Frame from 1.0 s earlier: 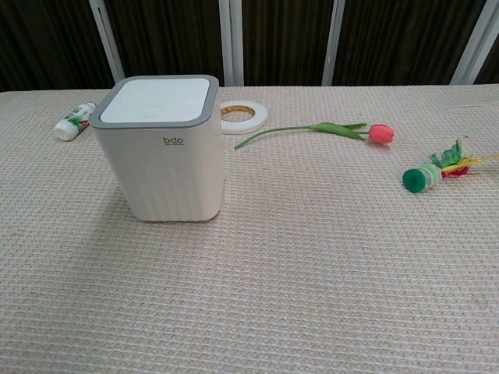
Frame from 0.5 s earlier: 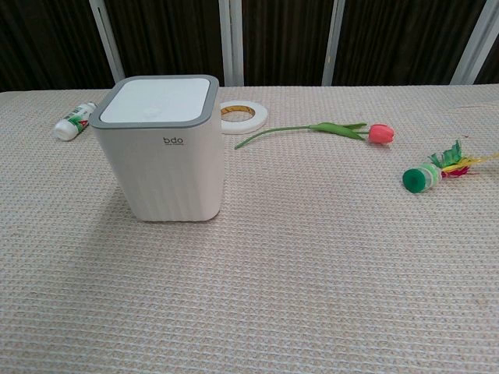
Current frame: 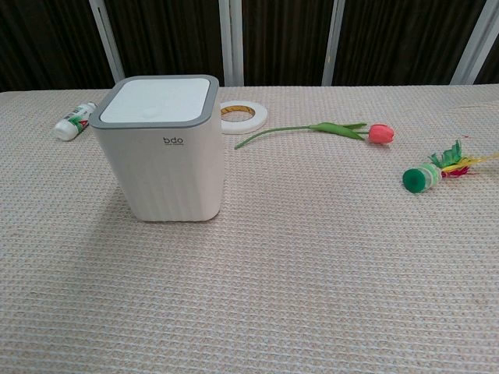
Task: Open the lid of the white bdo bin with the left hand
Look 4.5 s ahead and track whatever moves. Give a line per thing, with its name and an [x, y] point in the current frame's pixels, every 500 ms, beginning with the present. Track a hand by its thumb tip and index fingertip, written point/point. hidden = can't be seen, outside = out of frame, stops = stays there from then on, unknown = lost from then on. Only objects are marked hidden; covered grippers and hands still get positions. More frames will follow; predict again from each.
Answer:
white bin lid: [157, 100] [157, 100] [157, 100] [157, 100] [157, 100] [159, 100] [157, 100] [157, 100] [161, 62] [161, 55]
left robot hand: outside outside outside [0, 129]/[118, 100] [0, 125]/[153, 100] [5, 138]/[172, 115] [2, 139]/[167, 112] [0, 141]/[165, 114] outside outside

